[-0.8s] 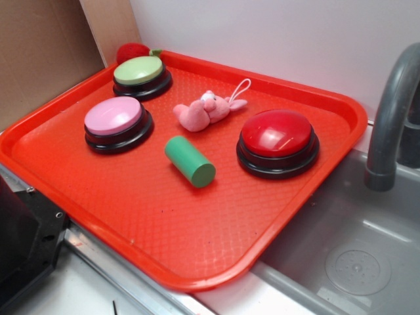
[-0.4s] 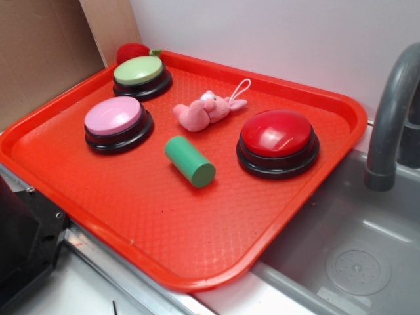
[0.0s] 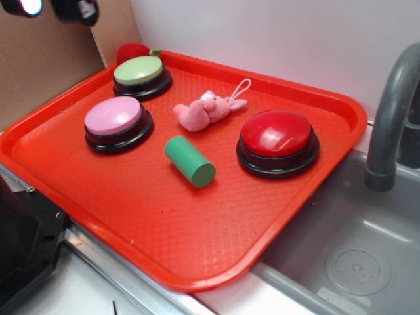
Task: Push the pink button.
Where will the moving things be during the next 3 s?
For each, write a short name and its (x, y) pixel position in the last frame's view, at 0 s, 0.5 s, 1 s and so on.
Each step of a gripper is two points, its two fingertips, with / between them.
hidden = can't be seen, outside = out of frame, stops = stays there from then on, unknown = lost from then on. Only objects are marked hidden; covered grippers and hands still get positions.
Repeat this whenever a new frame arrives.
robot's right gripper: (36, 16)/(83, 21) (67, 78)/(115, 77) (90, 104)/(130, 110) (95, 104)/(134, 112) (75, 87)/(115, 94) (73, 71)/(114, 78) (67, 52)/(108, 59)

